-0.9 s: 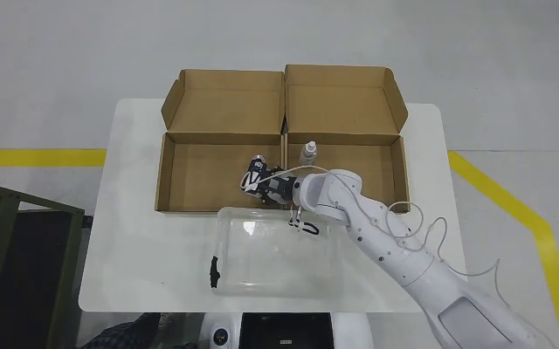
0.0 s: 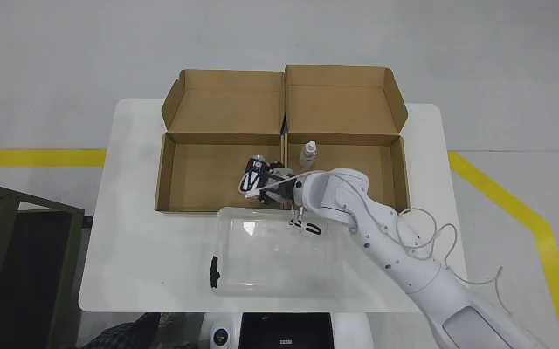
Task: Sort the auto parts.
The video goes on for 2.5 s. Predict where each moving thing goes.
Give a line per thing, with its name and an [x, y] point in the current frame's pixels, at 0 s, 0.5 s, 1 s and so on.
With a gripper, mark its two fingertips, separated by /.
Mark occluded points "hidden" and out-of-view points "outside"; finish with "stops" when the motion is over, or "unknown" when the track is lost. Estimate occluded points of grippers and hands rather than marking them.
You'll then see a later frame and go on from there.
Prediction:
robot's right gripper: [244, 197]/[257, 160] [247, 205]/[264, 157] [297, 213]/[322, 164] [354, 208]/[389, 167] [382, 225]/[428, 185] [395, 231]/[442, 194]

